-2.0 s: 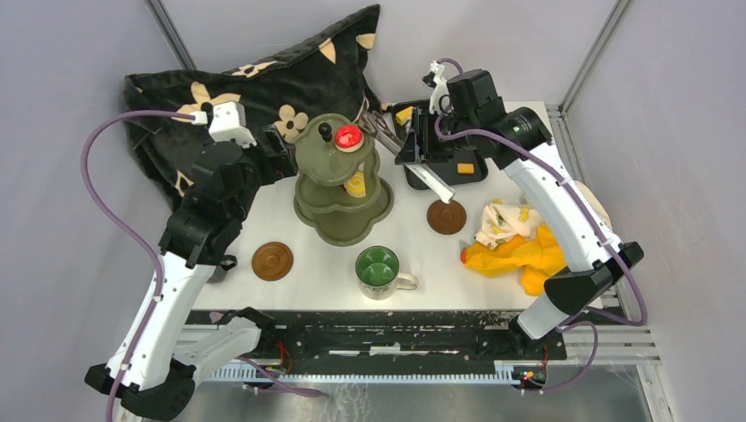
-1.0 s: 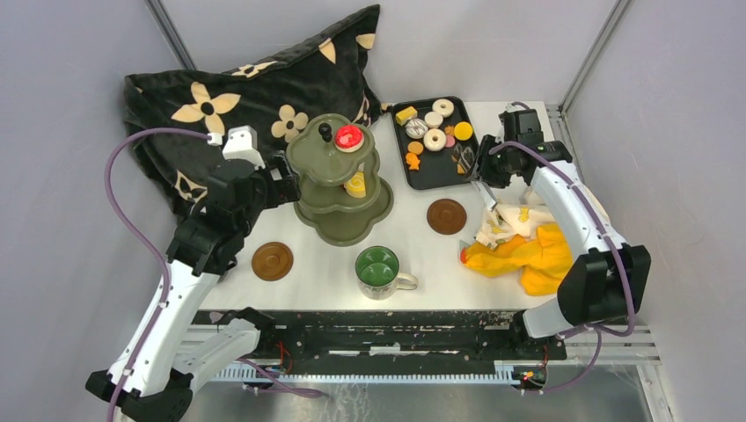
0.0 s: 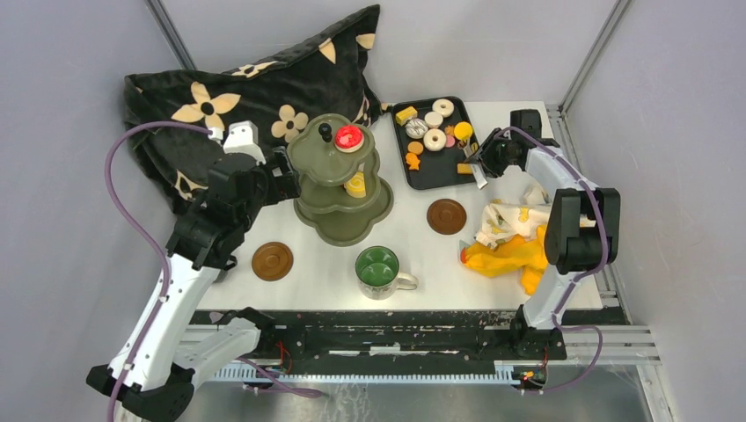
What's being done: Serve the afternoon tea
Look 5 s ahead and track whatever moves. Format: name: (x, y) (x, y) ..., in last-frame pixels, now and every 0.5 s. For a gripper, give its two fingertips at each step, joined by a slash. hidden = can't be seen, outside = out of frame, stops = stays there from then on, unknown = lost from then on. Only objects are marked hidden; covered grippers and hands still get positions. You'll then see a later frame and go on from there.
metal tongs: (474, 164) (472, 159) (471, 157) (478, 157) (481, 175) (482, 189) (484, 193) (485, 194) (484, 192) (465, 186) (438, 183)
yellow cake slice: (356, 183) (356, 183) (356, 183) (356, 183) (356, 183) (356, 183) (356, 183) (356, 182) (361, 176) (371, 170) (372, 169)
round yellow cake: (463, 131) (459, 128) (457, 128) (461, 122) (450, 135) (446, 148) (448, 153) (448, 153) (443, 148) (412, 138) (381, 138)
robot's left gripper: (261, 179)/(296, 172) (264, 174)/(300, 167) (265, 171)/(300, 163) (268, 165)/(303, 158) (279, 154)/(314, 150) (307, 139)/(338, 138) (315, 133)/(336, 132) (318, 132)/(329, 131) (323, 128)/(334, 125) (332, 129)/(342, 124) (297, 120)/(330, 100)
robot's right gripper: (467, 161)/(475, 169) (463, 155)/(470, 165) (465, 153)/(466, 153) (473, 158)/(475, 161) (475, 175)/(478, 177) (474, 191)/(478, 193) (477, 193)/(480, 194) (477, 193)/(480, 195) (478, 190)/(481, 192) (459, 185)/(462, 186) (432, 185)/(436, 185)

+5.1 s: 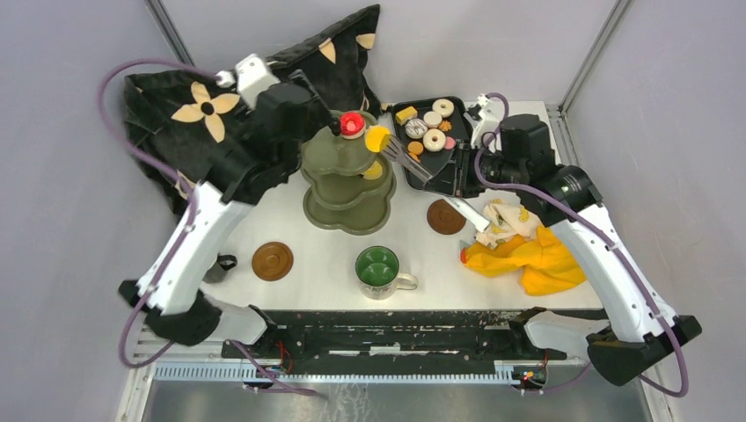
metal tongs: (434, 183) (423, 180) (415, 177) (413, 173) (479, 162) (479, 183) stops
round yellow cake: (377, 139) (364, 142) (356, 145) (349, 147) (349, 147) (348, 147) (347, 145) (347, 137) stops
robot's left gripper: (284, 124)/(318, 102) (248, 146)/(285, 125) (250, 151)/(288, 132) (256, 151)/(294, 133) (267, 147)/(307, 134) (323, 129)/(359, 132) (322, 122)/(336, 122) (321, 115)/(321, 115) (304, 111)/(339, 105) (321, 109)/(355, 113) (329, 113)/(341, 113)
robot's right gripper: (426, 185)/(429, 185) (402, 184)/(406, 184) (394, 186)/(404, 185) (402, 174)/(414, 173) (469, 163)/(482, 165) (467, 183)/(479, 185) stops

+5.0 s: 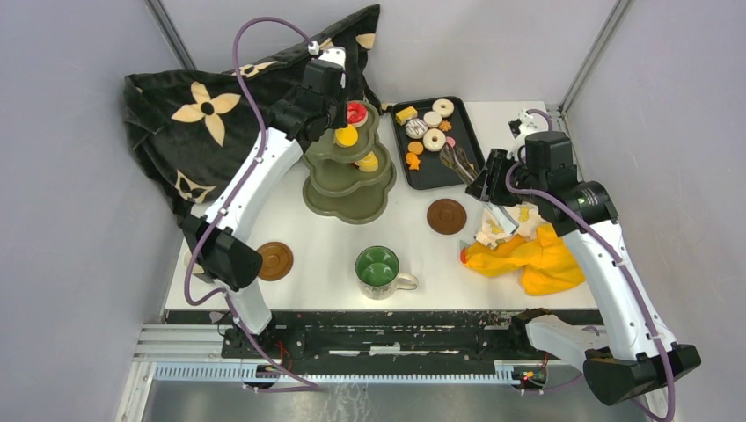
red iced donut: (356, 113) (339, 118) hidden hidden hidden (352, 115) (352, 115) (352, 115) (350, 115) (340, 113) hidden
yellow cake slice: (367, 162) (358, 162) (364, 146) (370, 151) (376, 157) (375, 157) (375, 157) (375, 157) (374, 157) stops
robot's left gripper: (328, 113)/(340, 114) (316, 121)/(329, 119) (311, 111)/(322, 105) (327, 120)/(337, 114) (321, 123)/(355, 109) (310, 99)/(349, 101) (324, 110)/(356, 119) (334, 117)/(354, 123) (338, 117)/(347, 119) (326, 116)/(336, 116) (331, 121)/(342, 119)

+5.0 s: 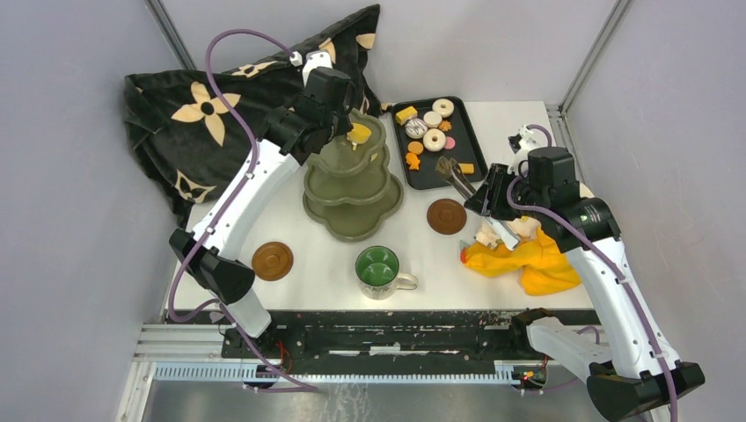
metal tongs: (478, 203) (477, 206) (476, 210) (476, 210) (473, 210) (474, 210) (473, 208) (471, 206) (471, 205) (472, 203) (468, 189)
robot's left gripper: (331, 120)/(342, 117) (323, 111)/(333, 106) (329, 120)/(339, 114) (325, 122)/(357, 105) (323, 104)/(363, 109) (340, 118)/(368, 125) (340, 122)/(359, 127) (337, 123)/(349, 125) (313, 123)/(325, 120) (315, 119)/(327, 114) (317, 119)/(343, 108)
robot's right gripper: (466, 203)/(477, 204) (465, 206)/(475, 207) (463, 209)/(473, 211) (462, 210)/(473, 212) (461, 210)/(471, 212) (462, 209)/(472, 211) (460, 209)/(470, 211) (460, 206)/(470, 208) (461, 209)/(471, 211) (464, 206)/(475, 209) (460, 184)/(470, 189)

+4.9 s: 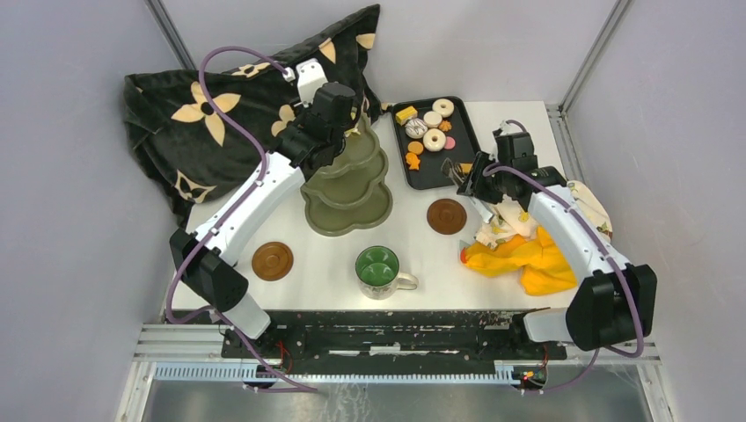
metal tongs: (469, 191) (464, 180) (459, 170) (455, 159) (466, 157) (456, 168) (415, 188) (404, 183) (395, 178) (401, 172) (455, 169)
cream white donut: (434, 140) (433, 140) (433, 139) (432, 139) (434, 125) (401, 123) (355, 159) (345, 154) (335, 150) (331, 152) (330, 153)
robot's left gripper: (316, 121)/(338, 112) (314, 118)/(345, 108) (303, 166)/(334, 165) (277, 170)/(308, 168) (261, 164)/(294, 159) (253, 163)/(288, 156) (247, 163)/(282, 156) (241, 166)/(277, 158) (230, 170)/(266, 161) (230, 170)/(266, 160) (247, 168)/(283, 160)
robot's right gripper: (459, 191)/(470, 194) (453, 171)/(463, 178) (449, 156)/(459, 164) (447, 159)/(454, 164) (462, 155)/(470, 159) (444, 168)/(452, 168) (404, 190)/(413, 188) (388, 182)/(396, 180) (382, 181)/(391, 179) (381, 179)/(394, 176) (454, 151)/(468, 151)

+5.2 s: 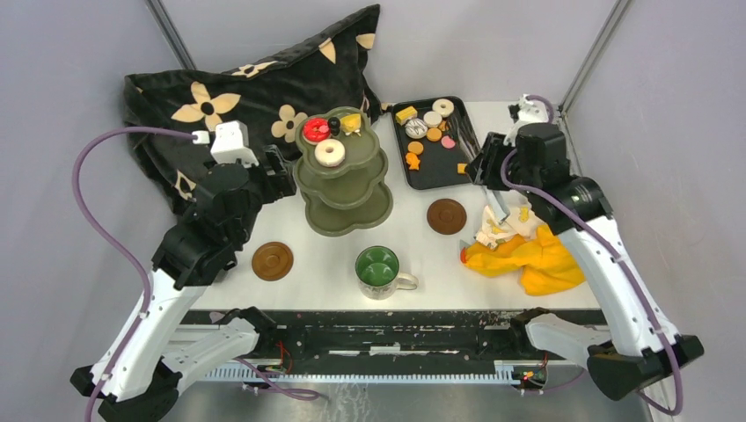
metal tongs: (481, 169) (456, 176) (436, 174) (430, 175) (428, 178) (429, 182) (436, 183) (452, 187) (453, 183) (429, 188) (410, 198)
orange fish-shaped cookie: (413, 161) (412, 160) (412, 159) (411, 158) (411, 157) (411, 156) (416, 158) (429, 160) (421, 150) (390, 157) (368, 170)
robot's right gripper: (465, 168)/(479, 170) (438, 195)/(451, 197) (425, 179)/(437, 180) (431, 180)/(444, 179) (424, 182)/(437, 180) (427, 186)/(438, 183) (431, 184)/(440, 182) (450, 189)/(460, 186) (457, 186)/(468, 185) (419, 190)/(429, 187) (393, 208)/(402, 204)

